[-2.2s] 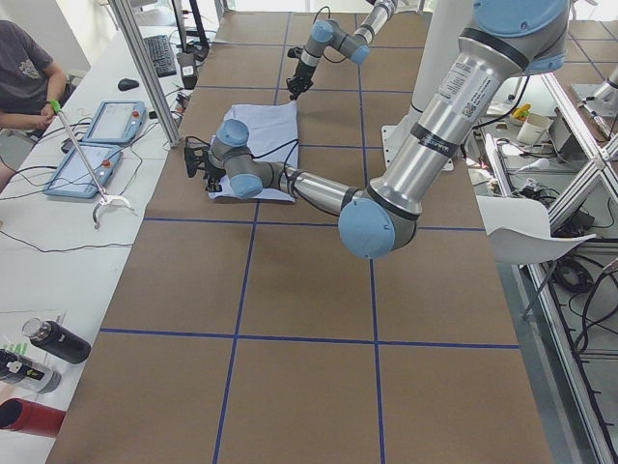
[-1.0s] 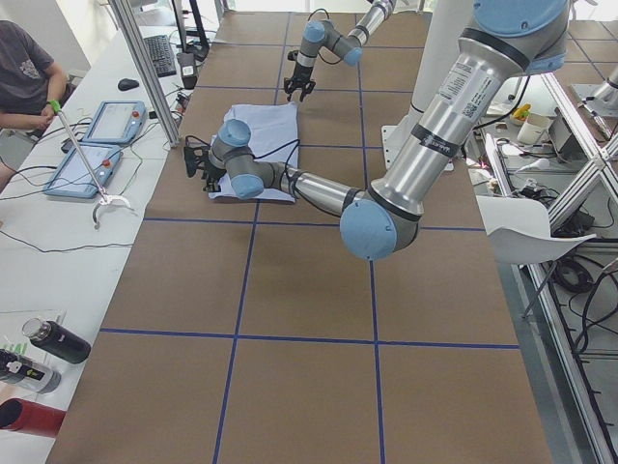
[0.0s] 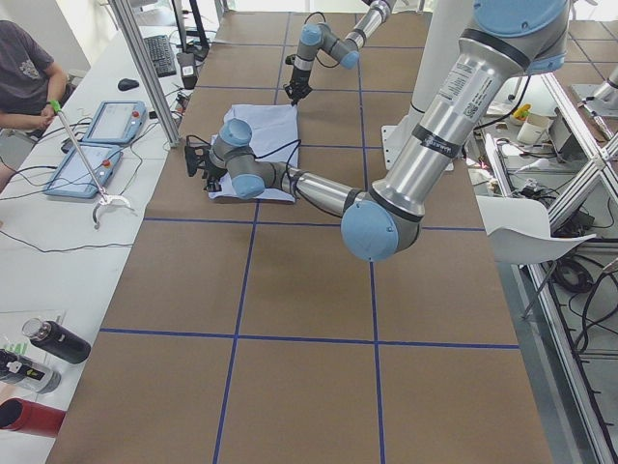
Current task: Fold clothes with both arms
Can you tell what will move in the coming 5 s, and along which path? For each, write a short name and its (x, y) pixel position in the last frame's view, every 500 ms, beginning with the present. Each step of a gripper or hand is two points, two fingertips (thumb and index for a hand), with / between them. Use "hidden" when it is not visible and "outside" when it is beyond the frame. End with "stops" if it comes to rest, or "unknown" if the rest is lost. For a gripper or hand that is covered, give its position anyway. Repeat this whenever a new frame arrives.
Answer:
light blue shirt: (259, 152) (274, 142) (288, 133) (305, 129) (322, 127) (334, 126) stops
robot's left gripper: (207, 189)/(205, 178) (207, 189)/(205, 178) (207, 189)/(205, 178) (216, 179)/(214, 168) (254, 157)/(251, 146) (304, 157)/(299, 145) (324, 170)/(318, 157) (331, 171)/(325, 160) stops
robot's right gripper: (292, 106)/(295, 106) (296, 101)/(296, 101) (330, 87)/(331, 87) (381, 92)/(381, 92) (397, 90)/(402, 85) (351, 85)/(367, 79) (306, 83)/(323, 81) (294, 84)/(310, 82) stops

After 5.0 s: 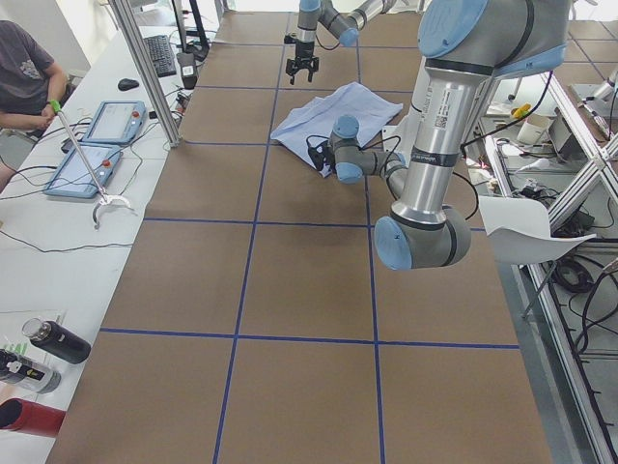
light blue shirt: (334, 126) (334, 126) (334, 126) (334, 126) (334, 126) (334, 126) (334, 126) (334, 126) (324, 131) (311, 138) (299, 145)
robot's left gripper: (330, 170)/(327, 164) (328, 166)/(327, 166) (325, 168)/(324, 166) (327, 175)/(320, 164) (327, 173)/(320, 162) (327, 174)/(320, 164) (328, 176)/(321, 166) (326, 174)/(322, 169) (320, 171)/(320, 171) (278, 169)/(278, 169) (227, 166)/(227, 166)

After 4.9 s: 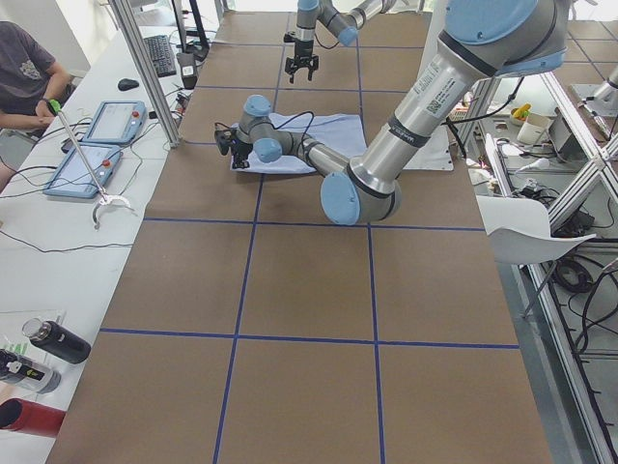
hand on the right: (38, 115)/(43, 121) (40, 115)/(45, 121) (27, 113)/(30, 120) (11, 111)/(12, 120) (1, 110)/(1, 120) stops
robot's left gripper: (235, 167)/(235, 167) (220, 163)/(218, 154) (240, 158)/(237, 145) (252, 163)/(249, 150) (253, 166)/(249, 152) (253, 167)/(249, 153) (252, 168)/(249, 154) (252, 168)/(249, 154) (252, 167)/(249, 153) (253, 167)/(249, 153) (265, 163)/(259, 150)
robot's right gripper: (293, 83)/(309, 81) (291, 84)/(308, 82) (300, 97)/(317, 96) (316, 112)/(333, 112) (333, 124)/(350, 121) (337, 127)/(353, 123) (339, 127)/(354, 122) (340, 127)/(353, 124) (343, 127)/(349, 126) (345, 125)/(346, 125) (346, 122)/(346, 122)

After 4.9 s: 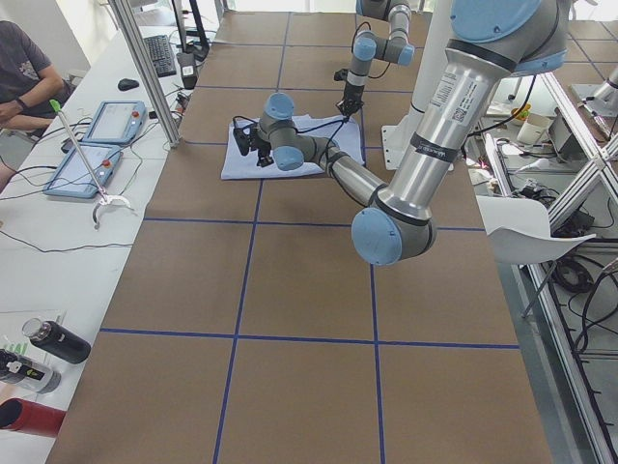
light blue shirt: (293, 147) (293, 147) (293, 147) (292, 147) (290, 146) (285, 145) (272, 145) (261, 147) (256, 146) stops
robot's left gripper: (259, 165)/(253, 151) (298, 162)/(291, 148) (343, 168)/(335, 156) (357, 171)/(350, 159) (357, 166)/(354, 163) (348, 142)/(348, 142) (305, 126)/(305, 126) (262, 137)/(262, 137) (234, 141)/(234, 141) (222, 151)/(222, 150) (218, 160)/(218, 160)
robot's right gripper: (345, 122)/(346, 122) (346, 121)/(346, 121) (346, 121)/(346, 121) (346, 121)/(347, 121) (346, 121)/(347, 121) (340, 114)/(340, 114) (311, 100)/(311, 100) (271, 101)/(272, 101) (246, 105)/(246, 105) (238, 110)/(238, 110) (233, 115)/(234, 115)

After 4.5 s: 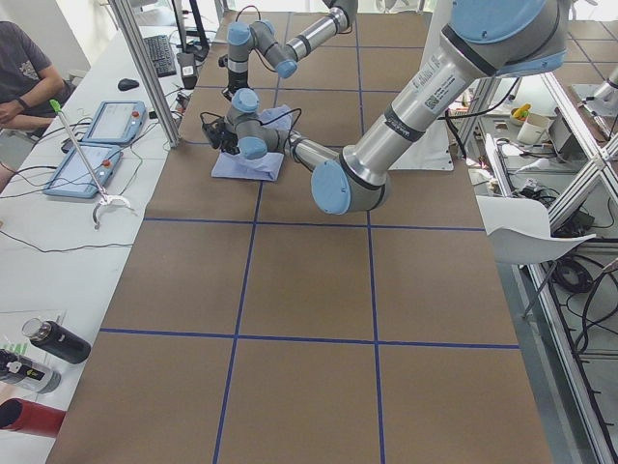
robot's left gripper: (223, 149)/(223, 149) (218, 160)/(218, 159) (209, 165)/(206, 158) (205, 165)/(200, 151) (215, 176)/(209, 161) stops
robot's right gripper: (238, 109)/(238, 109) (233, 115)/(234, 114) (221, 112)/(232, 110) (219, 102)/(238, 99) (237, 116)/(255, 113) (244, 124)/(263, 124) (255, 132)/(274, 132) (255, 131)/(272, 132) (254, 130)/(267, 131) (255, 131)/(261, 132) (257, 131)/(257, 131)

